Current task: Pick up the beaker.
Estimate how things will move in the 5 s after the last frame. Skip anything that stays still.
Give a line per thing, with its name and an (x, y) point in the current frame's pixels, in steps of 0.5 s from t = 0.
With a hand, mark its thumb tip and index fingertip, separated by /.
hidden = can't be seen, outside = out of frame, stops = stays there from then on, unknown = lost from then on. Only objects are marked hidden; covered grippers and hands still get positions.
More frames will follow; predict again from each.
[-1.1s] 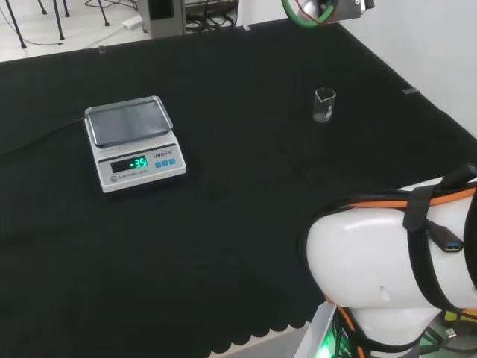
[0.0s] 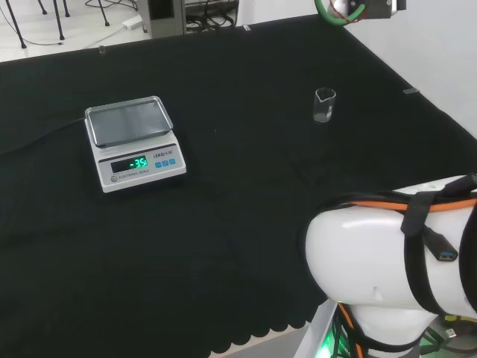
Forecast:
robot hand: outside (274, 26)/(314, 48) (276, 18)/(313, 45) (283, 22)/(316, 50) (291, 39)/(320, 61) (296, 54)/(323, 72) (298, 67)/(322, 81) (307, 88)/(331, 95) (312, 97)/(335, 99) (315, 102)/(336, 99) (317, 103)/(336, 99)

